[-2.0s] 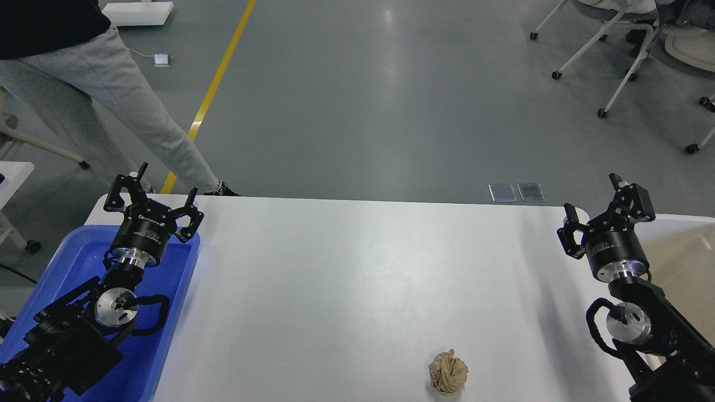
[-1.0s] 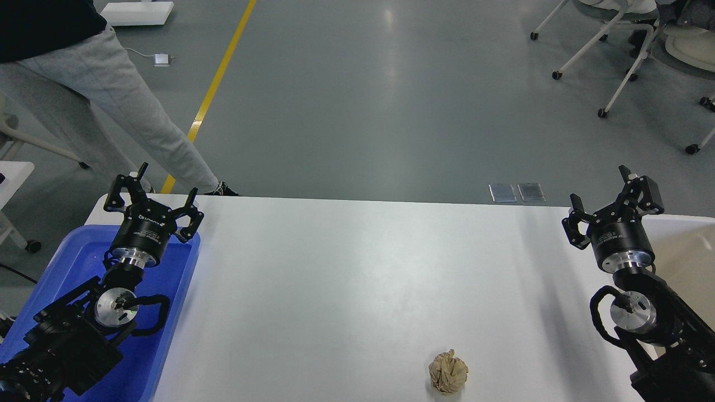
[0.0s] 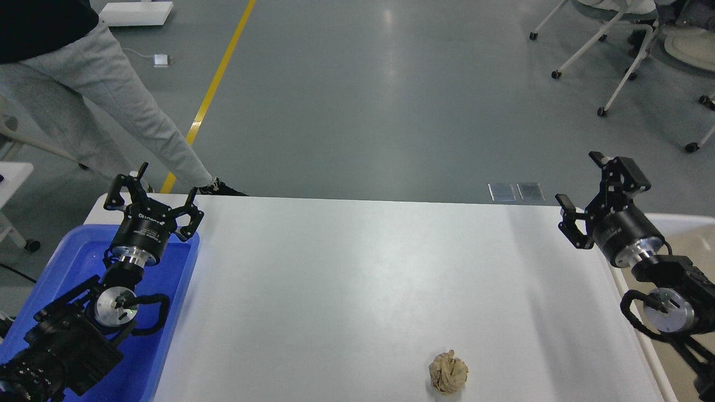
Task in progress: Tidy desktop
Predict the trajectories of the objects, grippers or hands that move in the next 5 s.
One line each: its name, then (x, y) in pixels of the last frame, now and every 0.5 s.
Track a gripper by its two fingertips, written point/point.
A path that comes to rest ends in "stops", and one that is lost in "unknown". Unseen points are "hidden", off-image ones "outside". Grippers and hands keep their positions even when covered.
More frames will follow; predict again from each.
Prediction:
crumpled brown paper ball: (448, 372) (448, 372) (448, 372) (448, 372) (448, 372) (448, 372) (443, 369) (446, 368) (454, 360) (476, 314) (515, 237)
robot's right gripper: (579, 153)/(557, 192) (503, 214)/(525, 242) (433, 306)/(470, 305) (419, 357)/(454, 337) (421, 373)/(454, 349) (424, 373)/(457, 352) (419, 385)/(452, 364) (420, 372)/(434, 363) (434, 360)/(434, 360) (459, 300)/(459, 300) (499, 221)/(499, 221)

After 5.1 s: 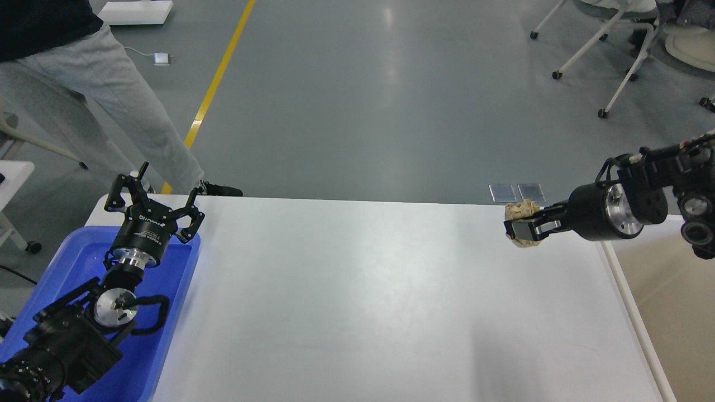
crumpled brown paper ball: (523, 223) (606, 184) (652, 171) hidden hidden (713, 297) (702, 304) (665, 319) hidden hidden hidden
robot's right gripper: (505, 208)/(505, 208) (588, 155)/(588, 155) (675, 167)/(675, 167) outside outside outside outside outside outside (693, 169)/(659, 205) (633, 155)/(596, 188)

